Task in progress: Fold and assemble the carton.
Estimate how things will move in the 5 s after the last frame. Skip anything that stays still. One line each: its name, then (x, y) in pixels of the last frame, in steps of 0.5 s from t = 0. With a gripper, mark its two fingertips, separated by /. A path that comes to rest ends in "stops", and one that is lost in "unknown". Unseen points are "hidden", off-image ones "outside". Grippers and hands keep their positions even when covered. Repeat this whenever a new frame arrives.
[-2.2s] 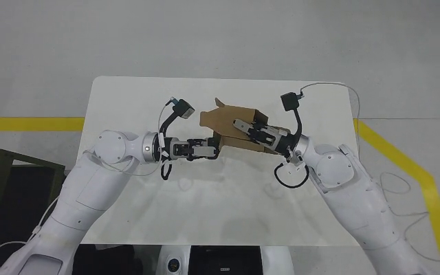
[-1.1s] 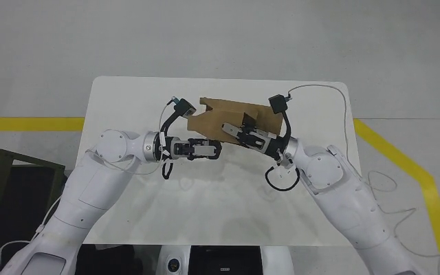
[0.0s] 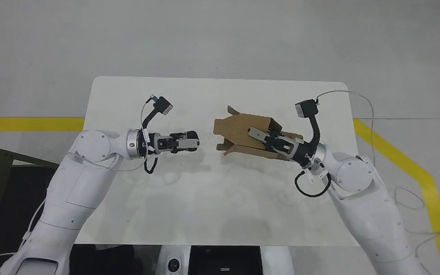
brown cardboard carton: (249, 134) (242, 135) (235, 137) (228, 139) (223, 141) (220, 143) (220, 143) (226, 135) (235, 126) (226, 136) (226, 142)
robot's left gripper: (198, 141)/(198, 143) (196, 146)/(200, 148) (195, 147)/(201, 147) (198, 147)/(202, 147) (198, 146)/(202, 146) (198, 145)/(201, 144) (198, 144)/(201, 143) (197, 144)/(200, 142) (203, 150)/(206, 150) (203, 148)/(205, 147) (202, 147)/(204, 147)
robot's right gripper: (247, 130)/(247, 130) (239, 133)/(239, 133) (231, 134)/(231, 134) (225, 136)/(225, 135) (218, 140)/(218, 140) (215, 142)/(215, 142) (213, 144)/(213, 144) (221, 132)/(221, 132) (228, 124)/(228, 124) (217, 137)/(217, 136) (220, 136)/(220, 136)

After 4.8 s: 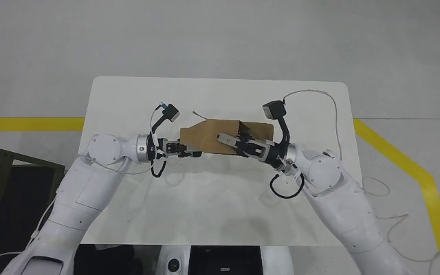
brown cardboard carton: (223, 137) (228, 148) (227, 156) (225, 153) (221, 156) (220, 155) (219, 154) (221, 151) (227, 147) (228, 144) (225, 145)
robot's left gripper: (203, 148)/(205, 147) (193, 139)/(195, 137) (194, 143)/(195, 142) (198, 147)/(200, 147) (189, 135)/(190, 134) (196, 146)/(198, 147) (198, 146)/(201, 147) (195, 143)/(197, 143) (194, 142)/(194, 142) (191, 146)/(194, 144) (194, 149)/(197, 148)
robot's right gripper: (217, 136)/(217, 136) (223, 152)/(223, 152) (222, 155)/(222, 155) (219, 152)/(219, 152) (215, 157)/(215, 157) (214, 153)/(214, 153) (212, 154)/(212, 154) (219, 147)/(219, 147) (227, 143)/(227, 143) (221, 144)/(222, 144) (212, 146)/(212, 146)

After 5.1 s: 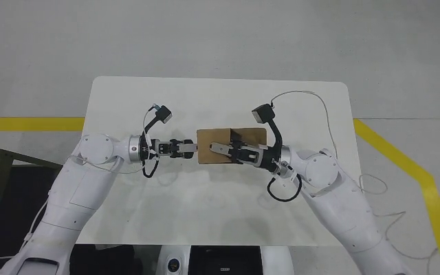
brown cardboard carton: (224, 146) (217, 146) (222, 148) (225, 150) (222, 153) (224, 157) (228, 160) (231, 163) stops
robot's left gripper: (194, 149)/(197, 148) (199, 150)/(200, 148) (192, 147)/(194, 144) (185, 134)/(190, 144) (183, 132)/(193, 154) (185, 135)/(195, 158) (190, 132)/(201, 166) (200, 137)/(206, 181) (200, 138)/(206, 183) (206, 143)/(211, 186) (211, 141)/(217, 183)
robot's right gripper: (210, 146)/(210, 146) (203, 147)/(203, 146) (213, 143)/(213, 143) (212, 150)/(212, 150) (208, 149)/(212, 151) (214, 154)/(220, 156) (220, 156)/(226, 159) (225, 159)/(231, 161) (232, 163)/(239, 165) (249, 163)/(249, 163) (249, 186)/(249, 186)

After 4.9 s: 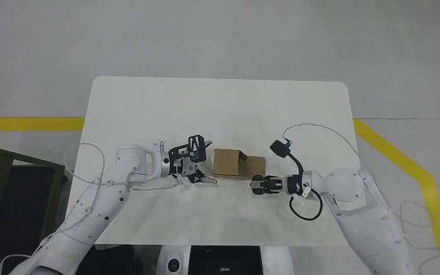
brown cardboard carton: (234, 164) (232, 162) (230, 163) (228, 163) (228, 162) (226, 161) stops
robot's right gripper: (249, 184)/(249, 184) (244, 177)/(244, 177) (235, 167)/(236, 167) (229, 165)/(229, 165) (240, 162)/(240, 162) (235, 160)/(235, 160) (228, 164)/(228, 164) (224, 166)/(224, 166) (223, 163)/(223, 163) (244, 155)/(248, 156) (247, 157)/(255, 158)

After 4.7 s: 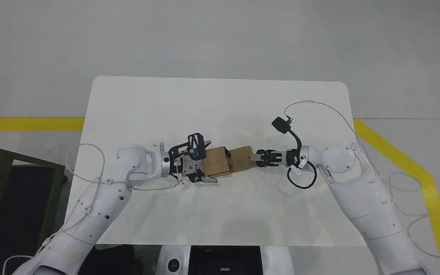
robot's right gripper: (248, 157)/(255, 158) (247, 157)/(255, 158) (237, 159)/(244, 160) (229, 157)/(236, 158) (225, 158)/(229, 160) (224, 159)/(227, 161) (227, 159)/(230, 161) (229, 159)/(231, 161) (224, 160)/(226, 161) (222, 161)/(226, 162) (230, 158)/(234, 159)

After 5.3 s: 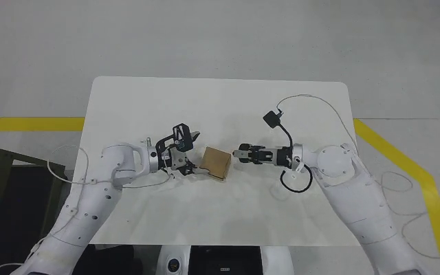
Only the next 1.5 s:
robot's left gripper: (199, 133)/(209, 174) (168, 116)/(187, 153) (142, 96)/(166, 128) (132, 78)/(157, 109)
robot's right gripper: (233, 153)/(238, 152) (247, 142)/(257, 129) (274, 119)/(294, 100) (289, 98)/(317, 71)

